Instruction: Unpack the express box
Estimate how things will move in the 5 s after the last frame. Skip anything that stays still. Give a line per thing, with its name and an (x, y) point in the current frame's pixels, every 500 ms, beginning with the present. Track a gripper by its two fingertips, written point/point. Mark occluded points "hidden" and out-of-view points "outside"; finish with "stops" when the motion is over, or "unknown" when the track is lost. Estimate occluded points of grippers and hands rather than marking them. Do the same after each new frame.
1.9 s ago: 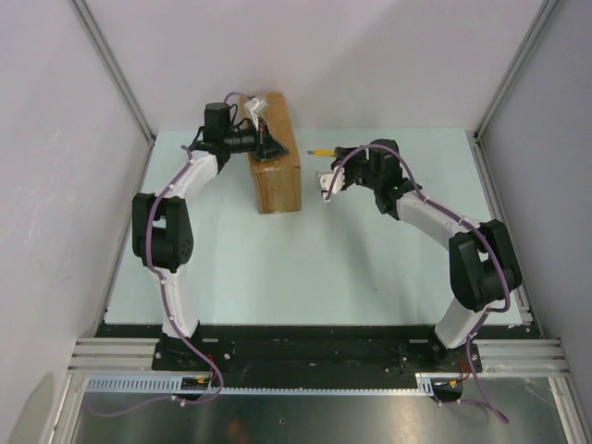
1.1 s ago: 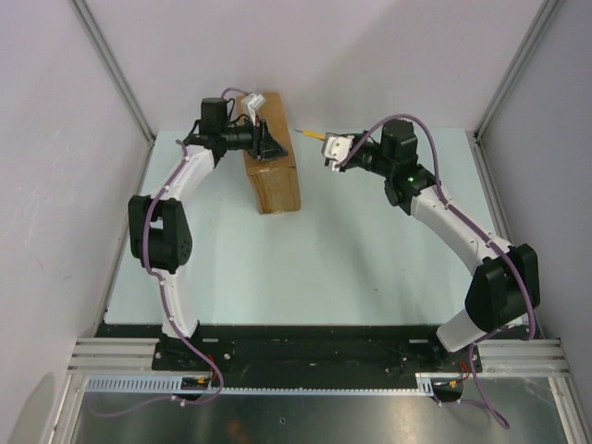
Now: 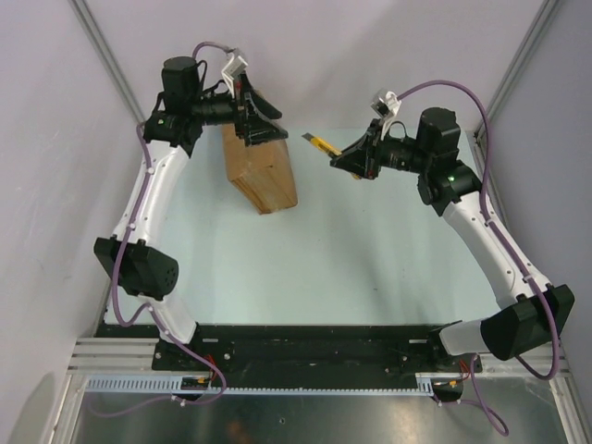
yellow utility knife: (331, 154) (323, 171) (318, 173) (319, 176) (318, 170) (315, 147) (321, 134) (329, 125) (328, 127) (326, 130) (324, 133)
robot's left gripper: (282, 116)/(287, 134) (307, 138)/(302, 161) (316, 163)/(310, 178) (313, 166)/(310, 174) (310, 172)/(310, 173) (306, 141)/(306, 141) (306, 130)/(306, 130) (316, 124)/(316, 124) (319, 130)/(319, 130) (320, 132)/(320, 132) (318, 136)/(318, 136)
robot's right gripper: (332, 161)/(333, 159) (322, 177)/(322, 175) (314, 181)/(315, 179) (314, 184)/(314, 182) (313, 182)/(313, 180) (320, 158)/(333, 136) (331, 125)/(329, 112) (336, 139)/(331, 126) (331, 139)/(328, 130) (324, 139)/(322, 133) (321, 137)/(320, 134)

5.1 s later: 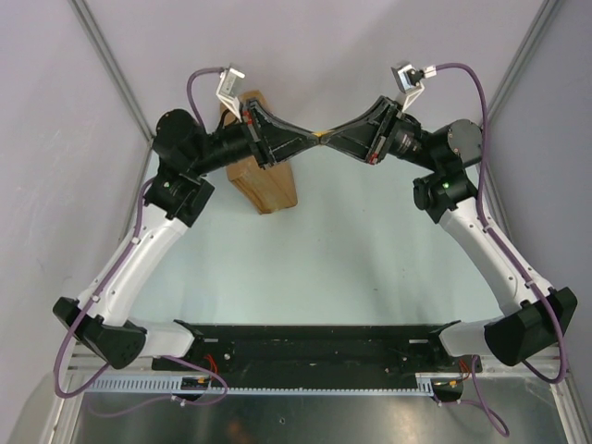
brown cardboard box: (259, 154) (259, 154) (259, 154) (261, 154) (267, 152) (261, 150) (252, 156) (252, 178) (251, 200) (251, 206) (247, 204)
yellow utility knife: (324, 134) (304, 139) (284, 143) (276, 173) (283, 158) (303, 140) (303, 147) (301, 153) (298, 158) (298, 166) (298, 171)
robot's left gripper: (318, 138)/(318, 138) (277, 121)/(291, 136) (222, 156)/(246, 153) (236, 145)/(253, 146) (255, 138)/(267, 142) (219, 102)/(242, 97) (220, 101)/(239, 93) (249, 117)/(264, 119) (258, 143)/(273, 145) (246, 132)/(263, 133) (220, 176)/(239, 174)
robot's right gripper: (321, 138)/(321, 137) (332, 130)/(333, 129) (283, 137)/(284, 134) (273, 169)/(273, 167) (279, 156)/(280, 154) (299, 135)/(300, 133) (299, 144)/(300, 143) (298, 145)/(300, 143) (294, 154)/(295, 152) (293, 165)/(295, 163) (293, 171)/(295, 169)

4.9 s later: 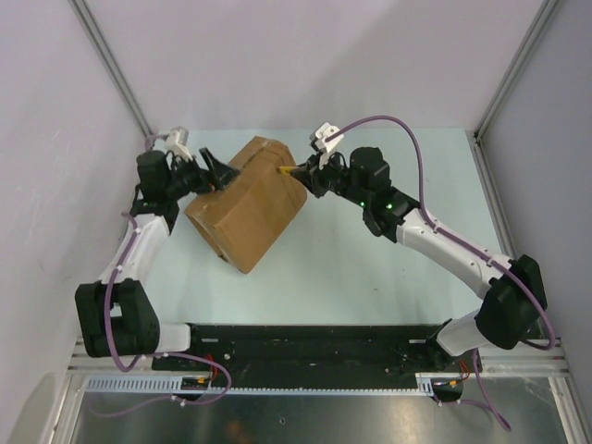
brown cardboard box: (247, 203) (246, 205) (245, 207) (243, 210) (246, 211) (254, 205) (262, 200) stops
yellow utility knife: (298, 171) (296, 170) (295, 174) (290, 183) (272, 206) (256, 229) (241, 250) stops
robot's left gripper: (219, 174)/(238, 171) (218, 182)/(238, 181) (194, 174)/(218, 165) (193, 212)/(211, 200) (211, 210)/(220, 206) (227, 200)/(234, 199) stops
robot's right gripper: (293, 171)/(294, 169) (295, 168)/(296, 167) (291, 173)/(292, 171) (289, 179)/(290, 177) (261, 218)/(262, 216) (248, 245)/(248, 242) (237, 251)/(237, 249) stops

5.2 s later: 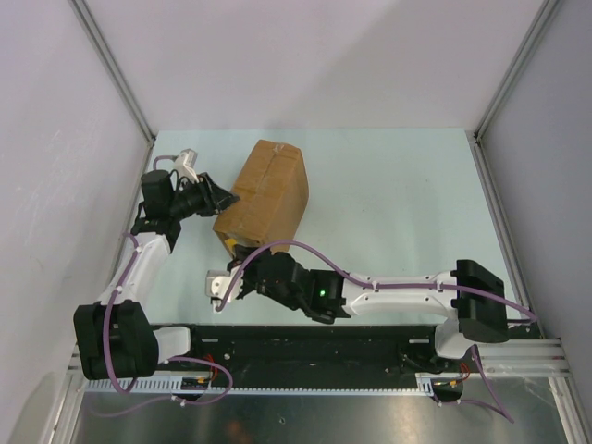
brown cardboard box: (263, 200) (263, 200) (264, 200) (266, 199) (270, 199) (275, 194) (280, 187) (288, 184) (296, 180) stops
yellow utility knife: (238, 250) (237, 251) (236, 249) (243, 249) (252, 249) (272, 242) (295, 233) (316, 223) (335, 214) (342, 211) (344, 206)
robot's left gripper: (232, 199)/(239, 198) (233, 199)/(239, 198) (233, 199)/(240, 198) (235, 199)/(242, 199) (240, 199)/(247, 199) (247, 198)/(254, 199) (252, 196)/(257, 198) (250, 207)/(250, 207) (240, 159)/(242, 159) (215, 145)/(228, 143) (207, 139)/(216, 133)
robot's right gripper: (234, 250)/(234, 248) (234, 249)/(234, 247) (233, 248)/(233, 246) (239, 248)/(239, 246) (253, 248)/(253, 245) (273, 244)/(272, 241) (295, 233)/(295, 230) (335, 209)/(336, 206) (351, 200)/(353, 198) (342, 214)/(344, 213) (354, 214)/(356, 214)

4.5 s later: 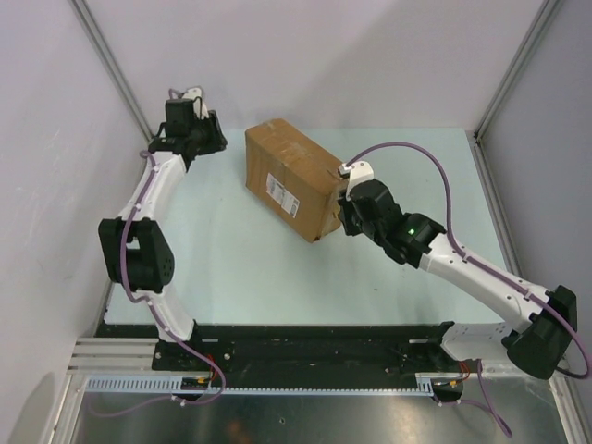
brown cardboard box: (296, 180) (295, 178) (294, 176) (289, 186) (286, 199) (285, 203) (286, 201) (286, 198) (286, 195) stops
yellow utility knife: (342, 211) (344, 205) (347, 200) (351, 192) (360, 183) (367, 184) (370, 192) (374, 198) (374, 190) (370, 186) (368, 182)
robot's left gripper: (213, 144)/(226, 141) (209, 141)/(217, 135) (241, 154)/(251, 148) (239, 191)/(247, 187) (213, 186)/(230, 179) (191, 152)/(211, 142) (302, 152)/(312, 159) (330, 178)/(334, 180) (330, 174)/(333, 176) (330, 166)/(333, 167) (330, 166)/(333, 167)
robot's right gripper: (342, 214)/(345, 213) (354, 213)/(357, 213) (346, 203)/(348, 203) (352, 192)/(354, 192) (360, 181)/(362, 181) (360, 179)/(361, 179) (371, 178)/(373, 178) (374, 199)/(375, 199) (368, 190)/(369, 191) (375, 186)/(376, 186) (374, 178)/(375, 179)

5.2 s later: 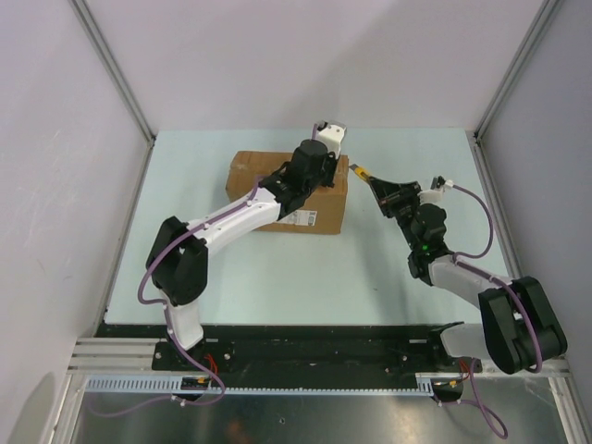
brown cardboard box: (287, 191) (287, 191) (287, 191) (288, 189) (292, 182) (304, 166) (309, 162) (305, 161) (296, 158) (285, 155) (275, 153)
yellow utility knife: (367, 179) (365, 179) (365, 179) (365, 180) (366, 183) (364, 187) (345, 206) (352, 198) (349, 189) (343, 183) (337, 177)
robot's left gripper: (331, 166)/(333, 167) (331, 166)/(333, 166) (332, 166)/(333, 166) (332, 166)/(333, 166) (334, 166)/(334, 166) (337, 167)/(337, 167) (344, 162)/(344, 162) (342, 163)/(342, 163) (329, 160)/(331, 160) (299, 146)/(317, 147) (236, 118)/(261, 114)
robot's right gripper: (371, 178)/(371, 179) (370, 179)/(371, 180) (369, 180)/(369, 181) (366, 180)/(366, 181) (366, 183)/(366, 184) (365, 187)/(365, 188) (344, 208)/(345, 209) (362, 199)/(363, 201) (350, 188)/(351, 189) (354, 179)/(355, 180) (341, 177)/(342, 178)

